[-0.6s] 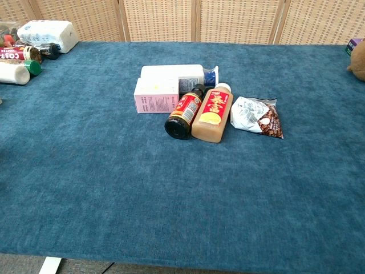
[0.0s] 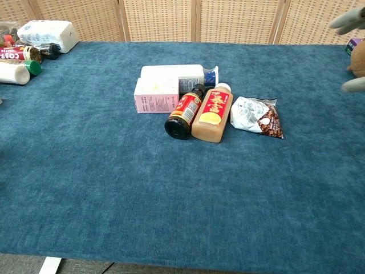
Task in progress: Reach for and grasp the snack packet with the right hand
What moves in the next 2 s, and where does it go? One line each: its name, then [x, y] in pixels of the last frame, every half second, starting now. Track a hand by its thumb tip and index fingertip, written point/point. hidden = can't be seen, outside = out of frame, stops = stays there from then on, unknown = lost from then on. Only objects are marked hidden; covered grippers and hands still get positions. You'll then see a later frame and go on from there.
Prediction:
white and brown snack packet: [257, 116] [257, 116] [257, 117] [261, 113] [279, 95]
five-fingered robot hand: [343, 87]/[330, 26] [265, 117]/[252, 68] [251, 128]/[239, 84] [257, 131]/[245, 89] [258, 111]/[258, 75]

